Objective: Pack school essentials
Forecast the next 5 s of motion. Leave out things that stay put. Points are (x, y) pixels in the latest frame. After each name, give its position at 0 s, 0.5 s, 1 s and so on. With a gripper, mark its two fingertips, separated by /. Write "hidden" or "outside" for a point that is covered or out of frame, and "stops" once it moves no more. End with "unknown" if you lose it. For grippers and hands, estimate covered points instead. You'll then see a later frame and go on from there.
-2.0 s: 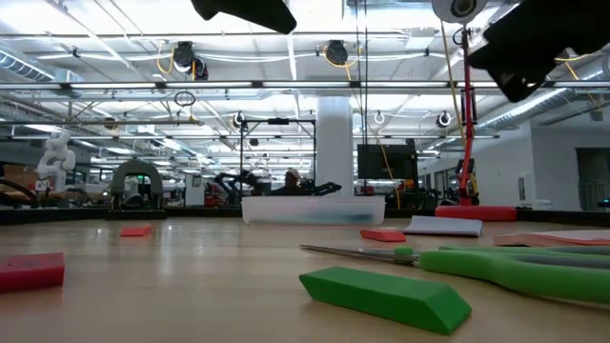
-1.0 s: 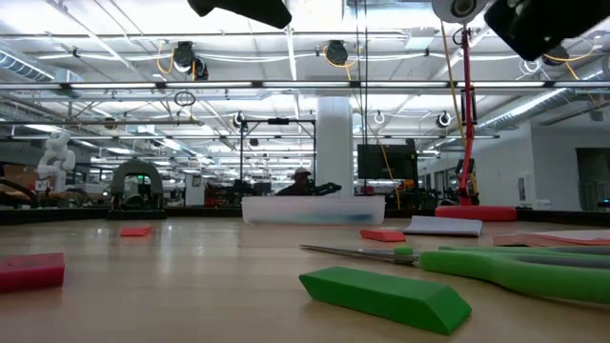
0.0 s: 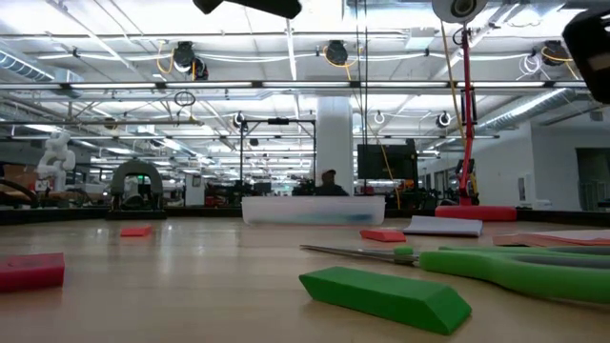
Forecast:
green-handled scissors: (496, 268) (496, 268) (496, 268) (496, 268) (501, 268) (505, 268) (497, 227) (465, 139) (401, 79) (348, 69) (344, 139)
robot's left gripper: (299, 11)/outside (390, 67)/outside (422, 121)/(429, 108) (416, 206)/(417, 206) (410, 287)/(410, 287) (416, 288)/(416, 289) (364, 141)/(364, 139) (284, 9)/(282, 4) (248, 19)/(246, 16) (266, 46)/(265, 45) (270, 51)/(269, 50)
robot's right gripper: outside outside outside outside outside outside outside outside/(593, 77) (467, 33)/(460, 30) (392, 78)/(388, 76) (386, 140)/(383, 138)

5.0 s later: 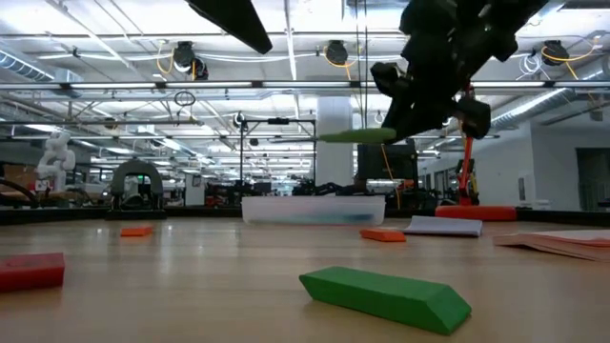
green-handled scissors: (345, 136) (335, 176) (334, 190) (333, 199) stops
robot's left gripper: (270, 51)/(268, 49) (275, 53)/(274, 51) (275, 52)/(274, 50) (276, 52)/(275, 50) (277, 52)/(276, 50) (294, 66)/(294, 65) (313, 67)/(313, 66) (324, 56)/(324, 54) (324, 47)/(324, 39) (322, 12)/outside outside
robot's right gripper: (386, 138)/(382, 136) (371, 176)/(368, 174) (369, 184)/(364, 180) (364, 180)/(359, 176) (365, 172)/(360, 167) (386, 126)/(382, 124) (416, 105)/(412, 106) (432, 107)/(428, 109) (456, 96)/(451, 99) (546, 73)/(534, 81) outside

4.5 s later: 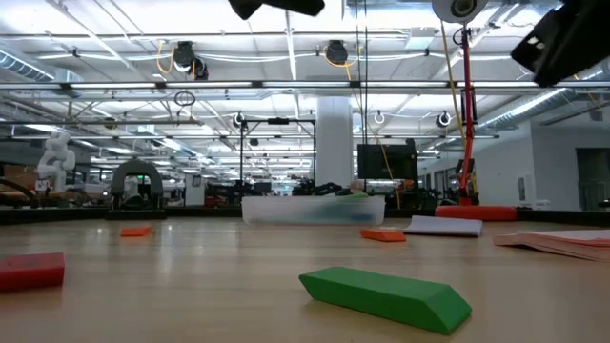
robot's left gripper: (320, 8)/outside outside outside outside (338, 7)/outside (341, 18)/(341, 4) (339, 17)/(339, 2) (340, 17)/(339, 2) (340, 19)/(340, 5) (341, 19)/(340, 5) (360, 69)/(360, 65)
robot's right gripper: (553, 70)/(541, 79) outside outside outside outside outside outside outside outside outside outside

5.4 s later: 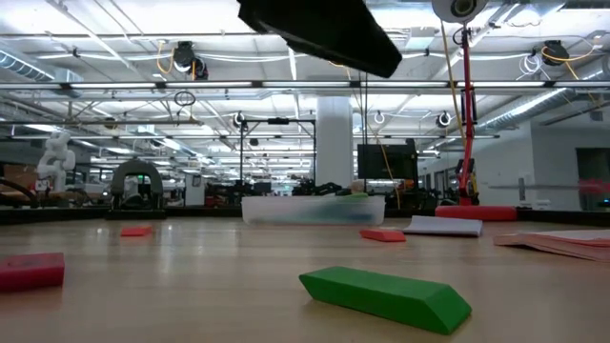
red-handled scissors: (586, 187) (529, 70) (484, 38) (456, 48) (429, 69) (403, 44) (383, 53) (362, 61) (355, 81) (360, 127) (347, 158)
robot's left gripper: (394, 68)/(398, 62) (427, 21)/(434, 37) (426, 37)/(427, 61) (423, 52)/(422, 58) (399, 72)/(398, 78) (379, 50)/(378, 53) (368, 68)/(368, 70) (357, 60)/(357, 62) (348, 84)/(349, 85) (352, 130)/(352, 131) (337, 159)/(337, 161)
robot's right gripper: outside outside (569, 41)/(561, 45) (536, 51)/(529, 54) (506, 64)/(477, 80) (496, 19)/(472, 40) (486, 63)/(472, 73) (487, 68)/(474, 78) stops

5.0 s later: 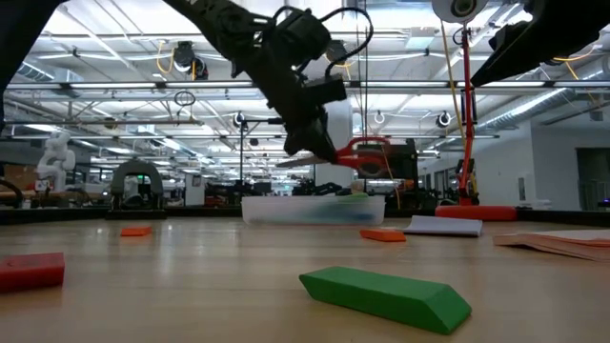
red-handled scissors: (347, 158) (338, 179) (336, 187) (334, 197) (333, 198) (332, 199) (332, 200) (332, 200) (332, 200) (332, 200) hidden
robot's left gripper: (337, 159)/(337, 161) (329, 178)/(328, 180) (326, 180)/(326, 184) (327, 180)/(327, 185) (353, 168)/(355, 169) (354, 188)/(355, 188) (361, 137)/(362, 137) (355, 122)/(355, 122) (355, 116)/(357, 114) (354, 181)/(357, 182) (352, 227)/(350, 237)
robot's right gripper: (491, 70)/(476, 80) (491, 69)/(475, 79) (490, 67)/(474, 77) (489, 66)/(474, 77) (488, 65)/(473, 76) (486, 60)/(471, 71) (486, 60)/(471, 71) (482, 51)/(467, 65) (481, 61)/(468, 76) (483, 112)/(474, 130) (471, 110)/(461, 125)

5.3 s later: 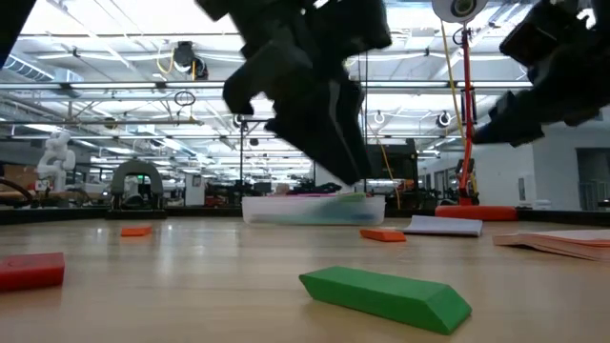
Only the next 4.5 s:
orange-red eraser: (383, 235) (383, 235) (383, 235) (382, 235) (381, 235) (378, 218) (374, 196) (370, 174) (349, 147) (316, 151)
robot's left gripper: (368, 177)/(354, 185) (400, 146)/(377, 154) (401, 199)/(372, 212) (399, 225)/(366, 237) (387, 240)/(370, 245) (385, 241)/(372, 244) (384, 218)/(374, 221) (375, 175)/(368, 179) (357, 138)/(353, 141) (318, 149)/(316, 150)
robot's right gripper: (492, 121)/(474, 135) (514, 131)/(489, 143) (523, 145)/(501, 155) (525, 149)/(503, 158) stops

